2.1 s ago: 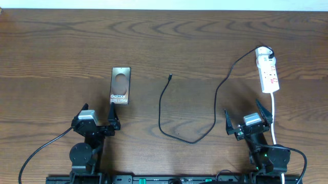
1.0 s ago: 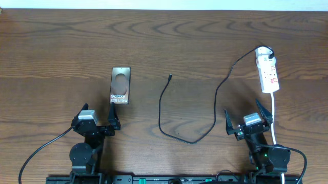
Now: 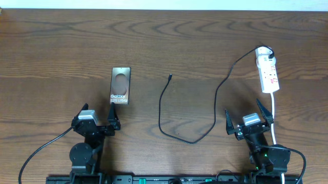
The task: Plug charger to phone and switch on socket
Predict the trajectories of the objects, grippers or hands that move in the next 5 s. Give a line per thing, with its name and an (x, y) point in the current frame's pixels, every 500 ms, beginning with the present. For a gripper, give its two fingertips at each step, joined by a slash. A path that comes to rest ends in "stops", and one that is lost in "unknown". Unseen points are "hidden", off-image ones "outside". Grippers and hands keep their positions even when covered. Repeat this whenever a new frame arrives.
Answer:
robot's left gripper: (88, 106)/(113, 106) (88, 106)/(113, 106) (89, 101)/(114, 101) (91, 82)/(118, 83) (94, 65)/(121, 64) (105, 75)/(128, 74) (108, 81)/(129, 80) (110, 84)/(130, 84) (111, 85)/(131, 85) (113, 85)/(129, 85) (112, 88)/(129, 87)
robot's right gripper: (227, 110)/(255, 100) (227, 109)/(255, 99) (226, 111)/(255, 100) (232, 104)/(261, 91) (228, 90)/(253, 78) (222, 89)/(244, 81) (223, 89)/(245, 82) stops

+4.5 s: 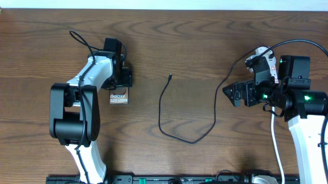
Galaxy phone: (120, 85) (119, 84) (117, 83) (126, 82) (137, 81) (145, 79) (145, 74) (143, 72) (140, 73) (137, 73) (135, 73)
robot's left gripper: (113, 85)/(129, 85) (112, 88)/(129, 87) (106, 78)/(124, 72) (115, 81)/(131, 71) (128, 82)/(141, 69) (145, 84)/(154, 67) (148, 82)/(153, 62) (148, 81)/(150, 59) (140, 82)/(144, 61) (137, 82)/(140, 62) (136, 82)/(139, 62)
robot's right gripper: (224, 89)/(247, 83) (224, 89)/(247, 82) (224, 88)/(247, 82) (221, 84)/(244, 82) (204, 83)/(225, 80) (204, 83)/(225, 80) (205, 82)/(225, 81) (205, 81)/(226, 81) (195, 76)/(214, 75) (160, 69)/(174, 69) (147, 71)/(159, 71)

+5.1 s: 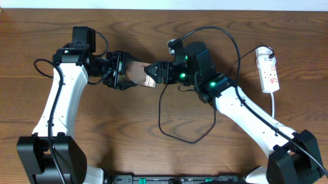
Galaxy phone: (135, 73) (136, 73) (138, 73) (143, 66) (149, 59) (151, 55) (147, 53) (145, 54) (128, 45) (115, 44) (108, 44)
robot's left gripper: (136, 82)/(139, 62) (136, 82)/(139, 62) (136, 83)/(140, 60) (135, 68)/(144, 49) (141, 58)/(147, 41) (142, 53)/(145, 44) (143, 50)/(144, 47) (141, 48)/(141, 48) (123, 37)/(123, 36) (103, 37)/(103, 36) (105, 37)/(105, 36)
robot's right gripper: (145, 70)/(157, 69) (141, 73)/(146, 73) (147, 72)/(147, 72) (179, 56)/(179, 56) (164, 55)/(164, 55) (157, 55)/(157, 55) (153, 56)/(153, 56) (151, 53)/(151, 61) (155, 45)/(163, 62) (175, 75)/(189, 80) (165, 68)/(175, 70)

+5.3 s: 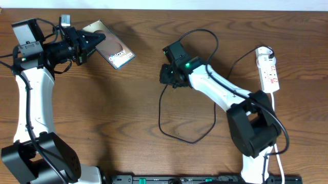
black charger cable: (215, 104) (215, 104) (215, 104) (216, 103) (216, 103) (216, 107) (217, 108) stops
robot's left gripper: (105, 37)/(105, 37) (105, 38)/(105, 38) (105, 38)/(105, 38) (105, 38)/(105, 38) (106, 38)/(106, 38) (109, 39)/(109, 38) (114, 40)/(114, 39) (113, 39)/(113, 39) (109, 39)/(109, 38) stops
robot's right gripper: (162, 77)/(170, 79) (163, 80)/(170, 82) (168, 80)/(168, 80) (171, 73)/(171, 73) (175, 73)/(175, 73) (184, 89)/(184, 89) (197, 105)/(197, 105) (175, 89)/(181, 90) (168, 94)/(176, 97) (166, 95)/(172, 97) (165, 92)/(165, 92)

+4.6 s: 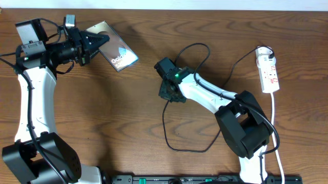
Galaxy phone: (112, 46) (112, 46) (113, 47) (119, 49) (130, 51) (129, 50) (129, 49) (129, 49) (132, 49) stops
black charger cable: (219, 110) (220, 108) (219, 107) (216, 107) (212, 106) stops
robot's left gripper: (109, 39)/(109, 38) (109, 39)/(109, 38) (110, 39)/(110, 38) (115, 41)/(115, 40) (131, 44)/(131, 44) (131, 43)/(131, 43) (129, 40)/(129, 40) (130, 41)/(130, 41) (133, 41)/(133, 40) stops
robot's right gripper: (169, 96)/(172, 96) (164, 92)/(164, 92) (163, 76)/(163, 76) (156, 90)/(156, 90) (152, 91)/(152, 91) (146, 96)/(146, 96) (156, 89)/(156, 89) (157, 92)/(157, 92) (155, 90)/(155, 90) (149, 92)/(149, 92) (149, 89)/(149, 89)

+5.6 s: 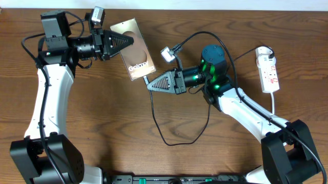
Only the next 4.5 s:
robot's right gripper: (148, 87)/(148, 87) (149, 90)/(149, 90) (149, 89)/(149, 89) (149, 88)/(149, 88) (149, 87)/(149, 87) (147, 86)/(147, 86) (148, 83)/(148, 83) (151, 76)/(151, 76) (151, 78)/(151, 78) (164, 88)/(165, 89)

